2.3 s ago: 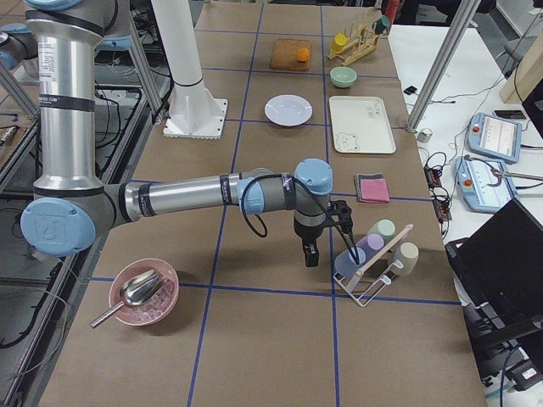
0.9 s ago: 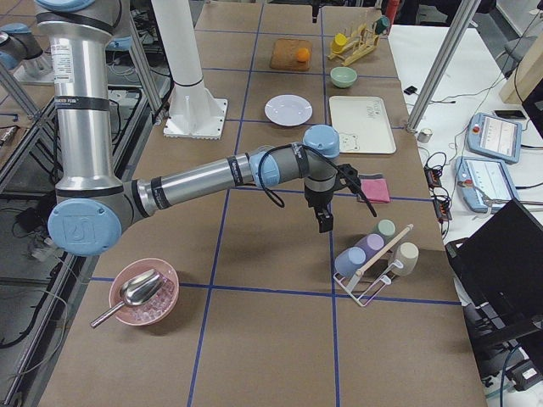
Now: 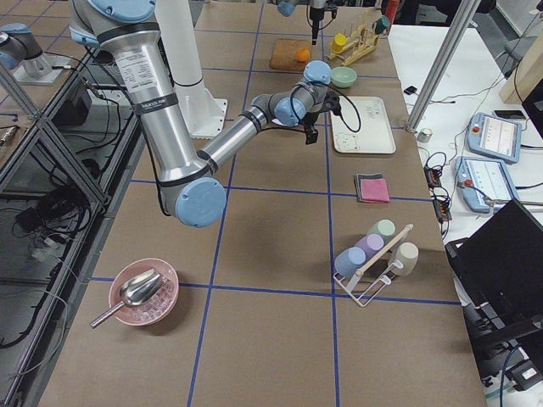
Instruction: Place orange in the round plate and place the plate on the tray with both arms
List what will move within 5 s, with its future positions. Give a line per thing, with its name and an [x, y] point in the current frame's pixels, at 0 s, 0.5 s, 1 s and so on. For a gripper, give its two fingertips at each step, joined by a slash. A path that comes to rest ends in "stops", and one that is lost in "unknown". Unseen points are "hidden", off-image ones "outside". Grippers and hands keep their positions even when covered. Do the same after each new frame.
orange: [303, 55] [303, 55] [303, 55] [303, 55] [303, 55] [303, 55] [299, 65] [289, 85] hidden hidden [289, 110]
robot's left gripper: [314, 35]/[313, 43] [312, 42]/[312, 50] [309, 47]/[309, 55] [303, 51]/[303, 59] [300, 56]/[300, 62] [299, 55]/[299, 61] [297, 69]/[299, 77] [287, 92]/[289, 100] [283, 96]/[285, 105] [286, 84]/[287, 94] [297, 51]/[294, 62]
robot's right gripper: [301, 125]/[308, 144] [298, 119]/[304, 138] [297, 113]/[303, 133] [297, 111]/[303, 130] [297, 109]/[303, 129] [296, 109]/[302, 128] [295, 108]/[300, 128] [294, 100]/[297, 121] [294, 100]/[296, 121] [290, 99]/[291, 119] [285, 100]/[286, 120]

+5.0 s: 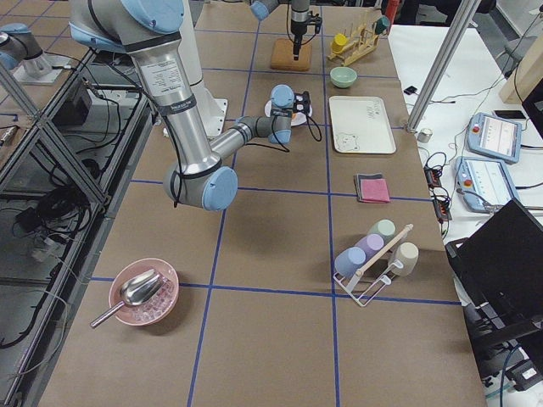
orange: [289, 110] [289, 110] [289, 110] [289, 110] [289, 110] [290, 107] [291, 104] [296, 100] [304, 95] [312, 91] [327, 96]
round white plate: [288, 110] [288, 110] [288, 110] [288, 110] [288, 110] [289, 107] [289, 104] [295, 101] [302, 98] [310, 94] [325, 100]
robot's left gripper: [298, 50]/[295, 60] [307, 35]/[304, 46] [308, 34]/[304, 45] [308, 34]/[304, 45] [308, 34]/[304, 45] [308, 34]/[305, 45] [309, 32]/[306, 44] [310, 32]/[306, 43] [310, 31]/[307, 42] [317, 23]/[313, 34] [321, 18]/[317, 29]
robot's right gripper: [285, 100]/[286, 120] [288, 105]/[289, 125] [284, 110]/[284, 126] [283, 112]/[282, 128] [284, 111]/[283, 127] [284, 109]/[284, 122] [284, 110]/[284, 113] [284, 106]/[284, 107] [286, 102]/[286, 102] [300, 98]/[299, 99] [327, 106]/[327, 106]

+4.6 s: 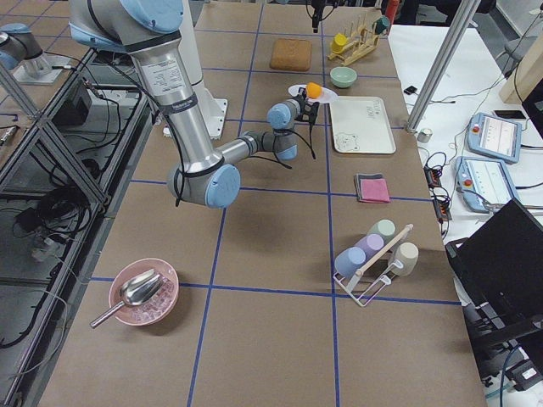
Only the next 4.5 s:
orange: [314, 90] [331, 98] [349, 106] [358, 112] [356, 114] [354, 116] [357, 118] [360, 120] stops
round white plate: [312, 93] [329, 101] [346, 110] [356, 116] [354, 118] stops
robot's left gripper: [318, 21]/[314, 32] [322, 17]/[317, 29] [322, 17]/[318, 28] [322, 17]/[318, 28] [322, 17]/[318, 28] [323, 16]/[318, 28] [323, 16]/[318, 27] [322, 15]/[317, 26] [314, 0]/[309, 10] outside
robot's right gripper: [305, 99]/[305, 100] [332, 108]/[332, 109] [343, 114]/[342, 115] [342, 112]/[342, 113] [343, 115]/[342, 117] [348, 108]/[341, 125] [332, 103]/[325, 122] [323, 112]/[320, 130] [324, 150]/[325, 169] [309, 198]/[313, 220]

